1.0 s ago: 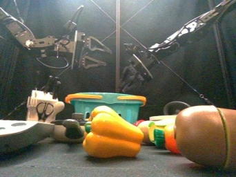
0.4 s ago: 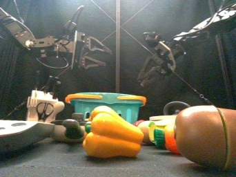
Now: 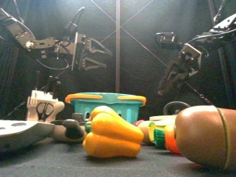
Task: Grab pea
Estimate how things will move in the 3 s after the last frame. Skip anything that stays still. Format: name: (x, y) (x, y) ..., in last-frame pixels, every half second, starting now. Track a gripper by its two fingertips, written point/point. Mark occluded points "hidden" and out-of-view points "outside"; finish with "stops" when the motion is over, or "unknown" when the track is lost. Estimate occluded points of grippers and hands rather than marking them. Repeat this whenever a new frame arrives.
robot's right gripper: (161, 86)/(160, 91) (166, 113)/(165, 113) (164, 125)/(164, 123) (166, 127)/(167, 126) (166, 129)/(168, 129) (166, 131)/(168, 130) (166, 134)/(168, 132)

